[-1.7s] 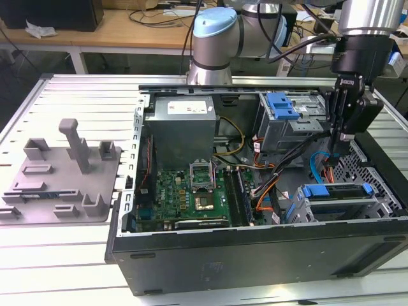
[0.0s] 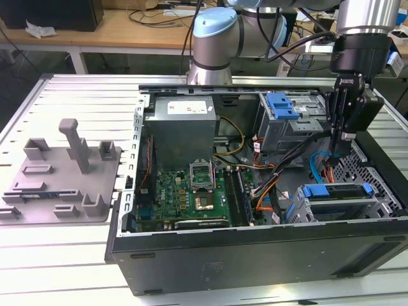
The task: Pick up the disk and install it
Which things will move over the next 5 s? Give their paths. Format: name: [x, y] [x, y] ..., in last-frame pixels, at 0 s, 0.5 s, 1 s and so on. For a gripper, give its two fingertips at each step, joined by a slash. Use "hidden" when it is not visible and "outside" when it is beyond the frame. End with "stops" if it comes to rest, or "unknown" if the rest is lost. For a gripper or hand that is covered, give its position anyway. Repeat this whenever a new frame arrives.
black power connector with orange wires: [332, 160] [332, 160] [332, 160] [332, 160] [333, 160] [334, 161] [337, 163] [339, 164] [341, 165] [343, 166] [345, 168]
gripper: [338, 151]/[343, 154] [338, 151]/[342, 154] [339, 152]/[341, 153] [339, 152]/[341, 153] [339, 152]/[341, 153] [341, 154]/[343, 155] [344, 157]/[346, 158] [346, 160]/[348, 161] [348, 160]/[350, 162] [349, 161]/[351, 163] [350, 165]/[352, 167]

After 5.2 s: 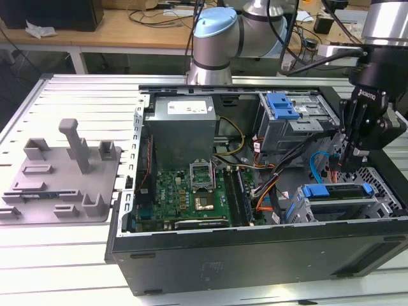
black power connector with orange wires: [346, 169] [347, 170] [348, 172] [349, 173] [350, 174] [351, 175] [351, 176] stops
gripper: [350, 165]/[352, 168] [351, 167]/[353, 169] [353, 169]/[355, 172] [353, 169]/[355, 171] [352, 168]/[354, 170] [353, 169]/[355, 172] [354, 172]/[356, 174] [355, 174]/[357, 177] stops

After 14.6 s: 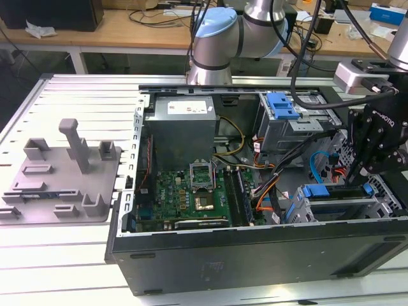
gripper: [354, 179]/[356, 182] [354, 180]/[356, 183] [353, 181]/[355, 184] [353, 181]/[356, 184] [353, 183]/[355, 186] [353, 185]/[355, 188] [355, 178]/[360, 185] [360, 170]/[365, 176] stops

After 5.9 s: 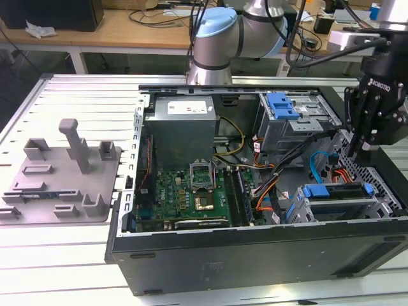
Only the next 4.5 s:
gripper: [355, 157]/[360, 162] [351, 150]/[356, 155] [344, 150]/[349, 154] [338, 150]/[343, 155] [339, 148]/[344, 153] [337, 149]/[342, 153] [338, 151]/[343, 155] [335, 153]/[340, 158] [333, 156]/[338, 161] [332, 157]/[337, 162]

